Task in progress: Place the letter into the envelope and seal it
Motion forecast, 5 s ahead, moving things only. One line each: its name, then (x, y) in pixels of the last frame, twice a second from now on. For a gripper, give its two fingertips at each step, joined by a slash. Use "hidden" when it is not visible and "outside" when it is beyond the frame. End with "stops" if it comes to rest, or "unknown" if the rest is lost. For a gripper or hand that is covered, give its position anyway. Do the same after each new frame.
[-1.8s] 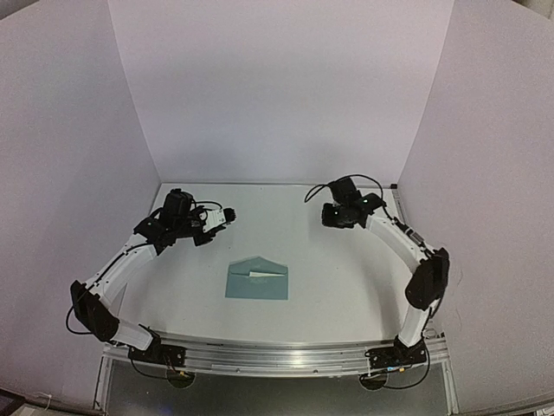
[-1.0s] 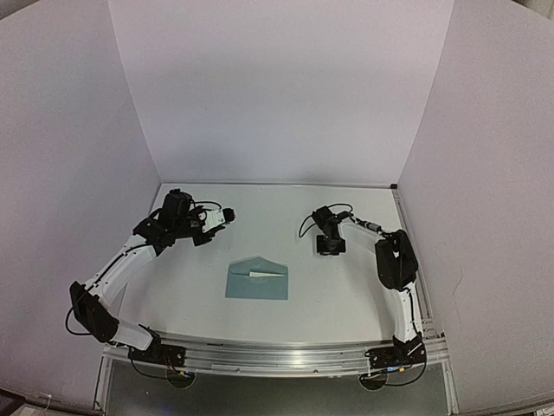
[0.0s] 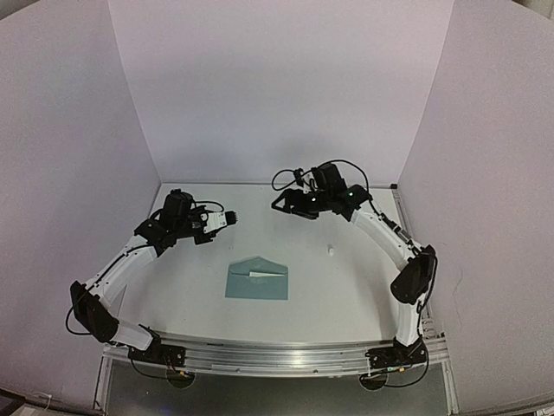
green and white glue stick: hidden hidden (233, 222) hidden hidden hidden (240, 225) (239, 227) (238, 231) (237, 235) (236, 230)
left gripper: (228, 226)/(227, 219) (229, 226)/(228, 219) (230, 225)/(229, 219) (230, 225)/(229, 219) (231, 225)/(230, 219) (231, 230)/(227, 213) (226, 245)/(223, 219) (227, 250)/(223, 225) (230, 247)/(227, 228) (233, 243)/(231, 232) (233, 235)/(232, 225)
right gripper: (272, 206)/(284, 210) (246, 210)/(256, 216) (234, 212)/(242, 219) (233, 214)/(239, 221) (232, 217)/(236, 224) (233, 219)/(235, 224) (239, 222)/(240, 227) (242, 225)/(242, 230) (241, 229)/(242, 234) (241, 233)/(242, 238) (239, 228)/(240, 234)

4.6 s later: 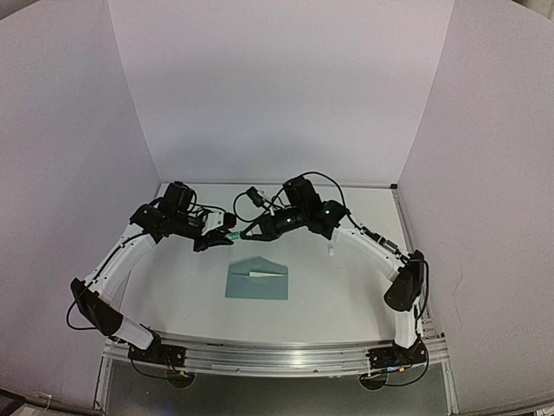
green and white glue stick: (237, 236) (236, 229) (235, 223) (236, 220) (244, 231) (243, 251) (241, 249) (239, 246) (238, 238) (238, 233) (242, 228)
left gripper: (234, 243)/(232, 232) (233, 234)/(232, 224) (233, 226)/(232, 216) (232, 224)/(231, 212) (230, 250)/(229, 226) (230, 261)/(228, 231) (232, 256)/(231, 239) (234, 251)/(233, 242) (233, 240)/(234, 232) (234, 235)/(236, 226) (233, 231)/(236, 219)
right gripper: (241, 233)/(241, 238) (238, 228)/(240, 233) (236, 222)/(238, 227) (237, 220)/(239, 225) (249, 230)/(250, 236) (250, 250)/(250, 256) (247, 248)/(247, 254) (243, 245)/(243, 251) (240, 239)/(240, 244) (238, 235)/(240, 240) (241, 231)/(243, 236)

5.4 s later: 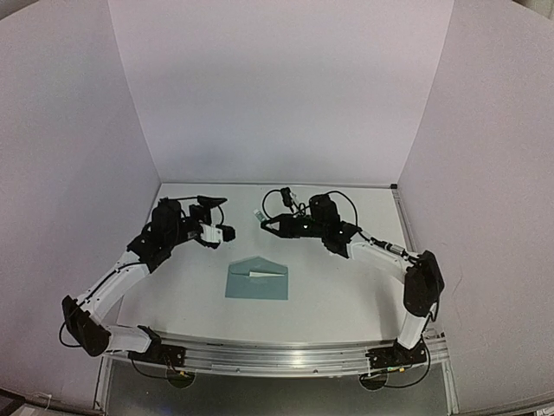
green and white glue stick: (261, 218) (246, 210) (236, 205) (233, 203) (232, 204) (231, 207) (232, 221) (249, 265) (255, 267) (258, 272) (259, 274)
left gripper: (222, 228)/(228, 199) (227, 215)/(226, 196) (231, 212)/(229, 194) (234, 212)/(229, 196) (235, 208)/(232, 198) (236, 208)/(235, 201) (238, 220)/(234, 213) (254, 265)/(252, 259) (261, 267)/(257, 262) (264, 272)/(261, 267) (265, 274)/(262, 270)
right gripper: (262, 222)/(261, 226) (250, 213)/(245, 221) (241, 207)/(236, 217) (238, 205)/(233, 214) (237, 207)/(231, 216) (240, 211)/(233, 221) (263, 234)/(252, 244) (274, 265)/(270, 270) (276, 276)/(272, 280) (277, 281)/(274, 284) (276, 281)/(274, 284)

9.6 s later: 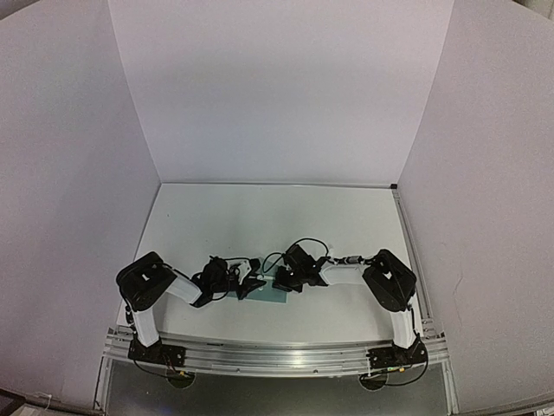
teal envelope: (257, 280) (260, 279) (263, 277) (264, 276) (264, 276) (261, 263) stops
folded white letter: (266, 280) (268, 279) (269, 278) (270, 277) (270, 277) hidden (267, 266) stops
green and white glue stick: (261, 283) (262, 279) (263, 275) (262, 275) (254, 268) (248, 243) (242, 241) (245, 233) (245, 229) (245, 228) (272, 235)
left gripper: (267, 283)/(263, 278) (267, 279)/(264, 275) (268, 276)/(265, 272) (268, 275)/(264, 271) (259, 268)/(256, 264) (253, 241)/(249, 236) (246, 237)/(243, 233) (246, 228)/(245, 223) (245, 225)/(244, 220) (243, 226)/(247, 219) (244, 234)/(244, 228)
right gripper: (275, 283)/(273, 286) (275, 283)/(273, 286) (275, 283)/(273, 286) (275, 283)/(273, 286) (275, 283)/(273, 286) (263, 267)/(260, 270) (258, 246)/(256, 251) (250, 230)/(249, 234) (246, 228)/(244, 233) (244, 229)/(242, 233) (270, 236)/(271, 240)

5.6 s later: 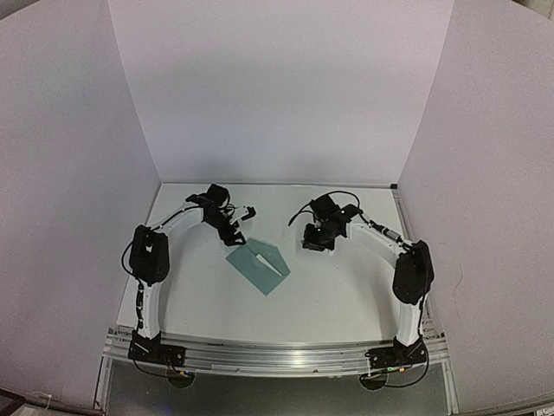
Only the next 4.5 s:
green and white glue stick: (306, 244) (318, 250) (316, 269) (316, 271) (316, 271) (316, 272) (316, 273) (316, 276) (317, 287) (316, 291)
left gripper: (245, 244)/(241, 240) (252, 249)/(248, 246) (251, 254)/(248, 252) (252, 252)/(249, 249) (257, 246)/(253, 243) (253, 250)/(249, 248) (240, 257)/(236, 257) (239, 257)/(236, 254) (248, 257)/(245, 255) (250, 259)/(248, 256)
right gripper: (304, 245)/(308, 248) (314, 253)/(320, 254) (313, 274)/(320, 274) (314, 276)/(321, 276) (314, 277)/(321, 277) (314, 277)/(321, 277) (314, 278)/(321, 278) (314, 280)/(321, 280) (314, 290)/(322, 290) (313, 294)/(321, 294)

